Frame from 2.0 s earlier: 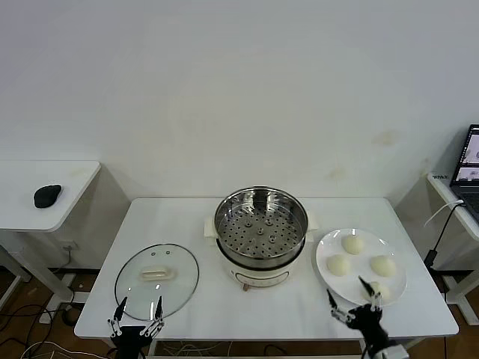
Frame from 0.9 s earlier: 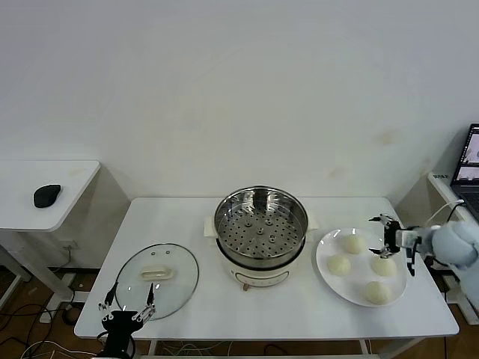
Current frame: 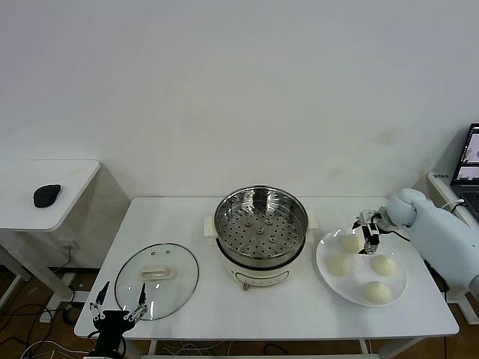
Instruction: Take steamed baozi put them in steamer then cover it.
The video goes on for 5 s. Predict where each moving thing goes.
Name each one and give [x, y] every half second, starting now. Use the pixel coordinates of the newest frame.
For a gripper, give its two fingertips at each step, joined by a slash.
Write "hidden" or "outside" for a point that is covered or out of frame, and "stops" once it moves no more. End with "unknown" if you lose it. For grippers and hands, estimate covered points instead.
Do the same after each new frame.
white baozi: [353, 244] [353, 244] [353, 242] [356, 227] [336, 192] [283, 188] [260, 203] [255, 207] stops
robot's left gripper: [110, 281]/[145, 283] [108, 281]/[144, 283] [108, 281]/[143, 283] [110, 280]/[145, 282] [108, 276]/[144, 278] [103, 275]/[139, 276] [102, 274]/[138, 275] [101, 274]/[138, 275] [101, 269]/[138, 270] [102, 265]/[139, 267] [100, 268]/[137, 271]
robot's right gripper: [355, 229]/[360, 253] [354, 234]/[359, 254] [356, 237]/[359, 251] [359, 212]/[362, 227] [316, 173]/[321, 189] [268, 187]/[279, 201] [253, 203]/[266, 212] [246, 200]/[268, 210] [268, 181]/[286, 202] [335, 201]/[345, 228] [355, 236]/[363, 263]

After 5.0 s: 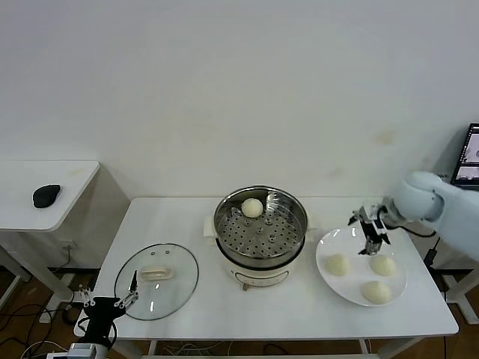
white baozi: [338, 265] [338, 265] [338, 265] [338, 264] [340, 237] [324, 205] [267, 200] [238, 217] [236, 221] [234, 226] [234, 226]
robot's left gripper: [101, 268]/[137, 270] [100, 270]/[136, 272] [100, 270]/[136, 272] [99, 270]/[135, 272] [103, 267]/[138, 269] [101, 262]/[138, 265] [96, 260]/[133, 262] [96, 259]/[133, 261] [97, 260]/[134, 261] [96, 258]/[133, 260] [101, 259]/[138, 261]
robot's right gripper: [354, 234]/[362, 261] [348, 252]/[355, 278] [339, 254]/[345, 277] [339, 256]/[343, 273] [349, 230]/[352, 247] [312, 190]/[314, 208] [258, 196]/[259, 214] [237, 212]/[237, 229] [235, 215]/[235, 237] [268, 196]/[272, 222] [337, 213]/[346, 242]

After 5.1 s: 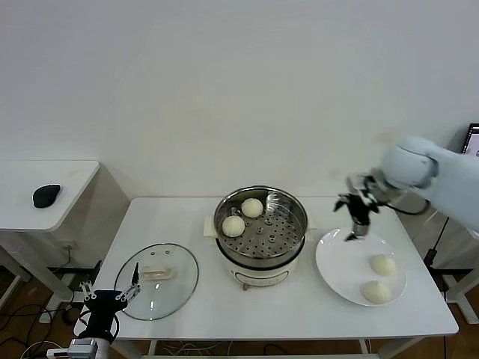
white baozi: [376, 292] [376, 292] [375, 291] [374, 290] [374, 284] [365, 242] [336, 230] [301, 232] [266, 235] [259, 246] [257, 247]
robot's left gripper: [101, 260]/[138, 262] [100, 262]/[138, 264] [100, 263]/[137, 266] [99, 264]/[136, 266] [98, 263]/[135, 265] [96, 261]/[134, 263] [91, 260]/[129, 261] [85, 260]/[123, 261] stops
robot's right gripper: [348, 221]/[357, 250] [378, 259]/[388, 289] [377, 272]/[386, 301] [373, 279]/[379, 302] [375, 275]/[380, 293] [366, 227]/[369, 245] [309, 183]/[314, 202] [265, 209]/[277, 225] [250, 230]/[267, 240] [249, 245]/[272, 253] [258, 221]/[284, 235]

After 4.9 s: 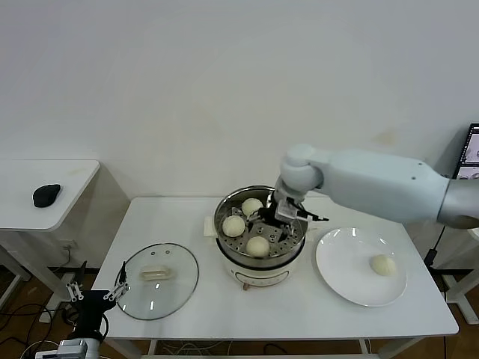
white baozi: [383, 265] [383, 265] [383, 265] [383, 265] [383, 265] [383, 265] [382, 264] [376, 236] [332, 197] [284, 203] [275, 218]
robot's left gripper: [87, 260]/[125, 260] [90, 257]/[128, 258] [97, 257]/[134, 259] [94, 259]/[131, 261] [93, 259]/[130, 261] [93, 261]/[130, 262] [92, 261]/[129, 262] [97, 258]/[134, 260] [98, 257]/[135, 259] [95, 257]/[132, 258] [94, 258]/[131, 259]
robot's right gripper: [254, 226]/[282, 239] [304, 200]/[321, 225] [369, 221]/[379, 249] [390, 241]/[397, 268] [388, 252]/[394, 277] [385, 256]/[390, 277] [384, 256]/[387, 272] [375, 223]/[378, 239] [324, 185]/[326, 203] [283, 197]/[285, 215] [279, 212]/[280, 229]

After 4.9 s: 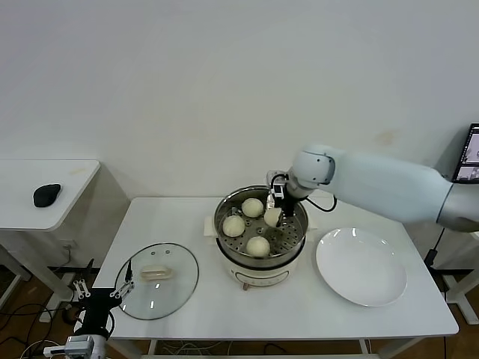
robot's left gripper: [94, 258]/[131, 259] [94, 259]/[131, 260] [96, 258]/[132, 259] [100, 258]/[137, 258] [108, 259]/[144, 261] [106, 262]/[137, 273] [130, 270]/[146, 288] [142, 260]/[152, 279] [146, 248]/[154, 267] [149, 244]/[157, 260] [153, 252]/[156, 257]
robot's right gripper: [278, 210]/[279, 227] [279, 213]/[280, 233] [284, 200]/[284, 227] [299, 192]/[288, 218] [322, 187]/[297, 207] [394, 237]/[362, 243] [441, 266]/[404, 265] [460, 286]/[420, 282] [459, 294]/[420, 289] [455, 296]/[416, 293] [450, 297]/[412, 294]

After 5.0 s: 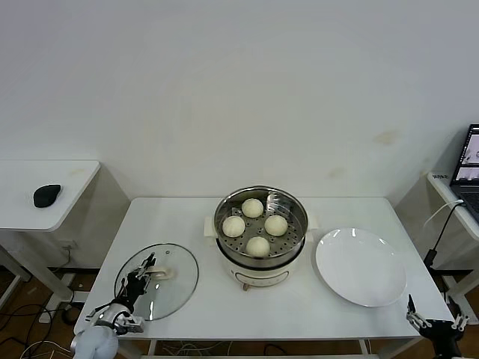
glass lid with white handle: [157, 281] [147, 274] [125, 246] [167, 229] [217, 217] [245, 214] [258, 216] [260, 219] stops
robot's left gripper: [153, 252]/[156, 257] [143, 247]/[144, 248] [121, 215]/[122, 217] [166, 195]/[167, 197] [218, 183]/[219, 185] [245, 181]/[245, 184] [258, 183]/[258, 185] [259, 186]/[259, 189] [262, 189]/[262, 191] [262, 190]/[262, 193] [261, 186]/[262, 195]
robot's right gripper: [450, 297]/[412, 294] [442, 294]/[404, 292] [427, 291]/[391, 292] [410, 291]/[376, 292] [400, 291]/[367, 293] [395, 292]/[362, 294] [393, 293]/[361, 295] stops

